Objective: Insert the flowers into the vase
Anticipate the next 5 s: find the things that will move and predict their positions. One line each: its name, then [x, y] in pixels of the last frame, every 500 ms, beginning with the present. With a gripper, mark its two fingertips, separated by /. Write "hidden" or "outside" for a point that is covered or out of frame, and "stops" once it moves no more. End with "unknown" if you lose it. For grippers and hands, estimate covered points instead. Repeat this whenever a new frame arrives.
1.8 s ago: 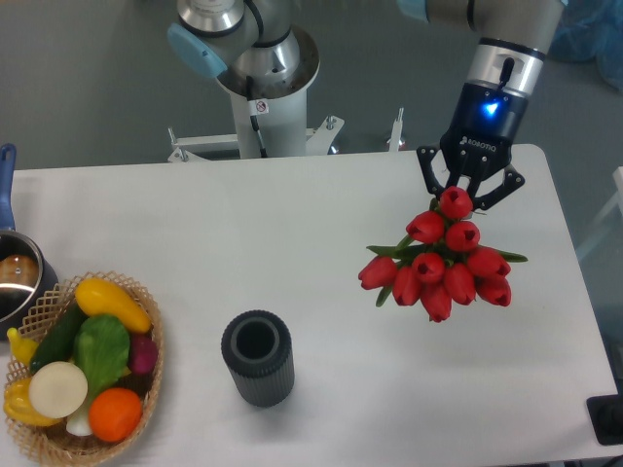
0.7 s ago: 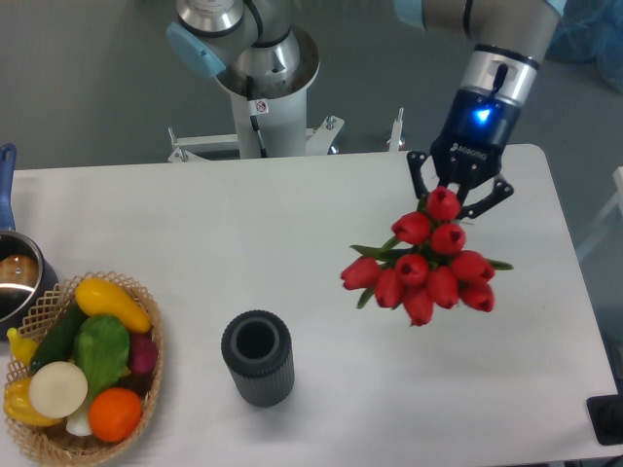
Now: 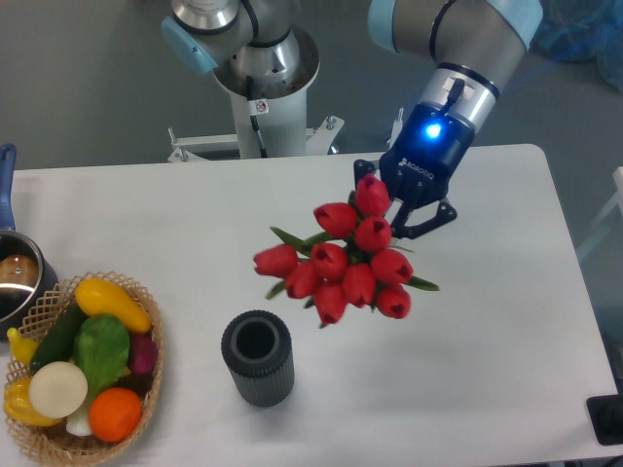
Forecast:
red tulip bouquet: [344, 260] [308, 245] [293, 238] [279, 231] [262, 241] [251, 258] [245, 272] [242, 280] [243, 285] [246, 296] [250, 306]
gripper: [376, 262]/[360, 253] [340, 265]/[325, 254] [299, 283]/[286, 270] [289, 273]/[278, 259] [276, 289]/[265, 275] [263, 300]/[253, 286] [254, 307]/[245, 293] [254, 312]/[244, 299] [253, 314]/[244, 300] [255, 322]/[246, 309] [258, 327]/[249, 314]

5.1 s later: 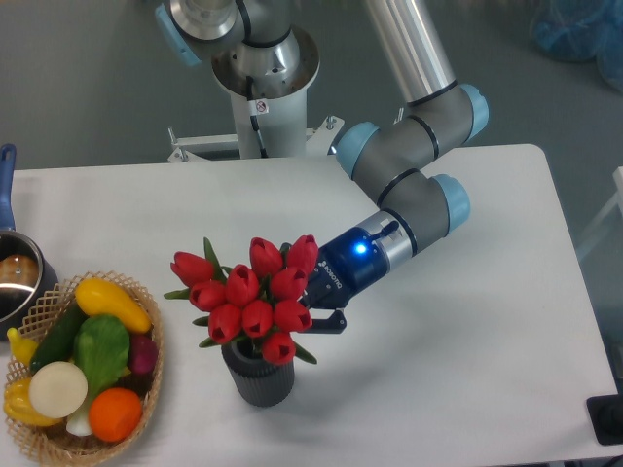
red tulip bouquet: [251, 308] [253, 318] [251, 323] [250, 327] [249, 329] [240, 329] [230, 327] [219, 324] [215, 329] [215, 335] [229, 335]
gripper: [261, 333]/[252, 320] [263, 339]/[253, 326] [258, 343]/[249, 330] [257, 345]/[248, 332] [257, 347]/[248, 332] [257, 347]/[246, 331] [256, 347]/[245, 330] [257, 348]/[243, 327] [259, 350]/[242, 324] [262, 351]/[242, 321] [275, 353]/[247, 313]

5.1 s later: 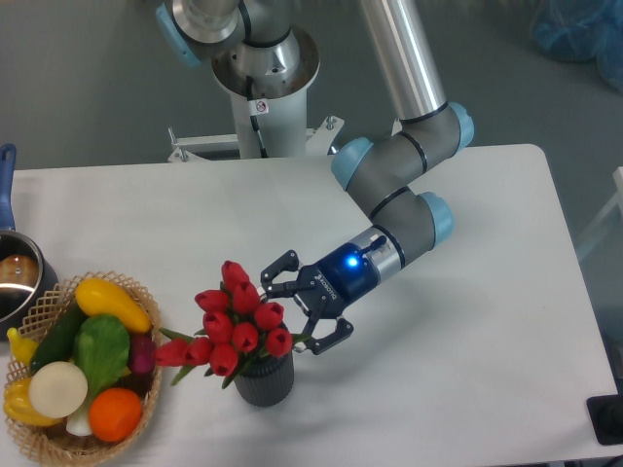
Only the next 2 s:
gripper: [277, 353]/[248, 313] [311, 348]/[270, 299] [364, 323]/[315, 279] [475, 269]/[411, 239] [600, 170]/[524, 163]

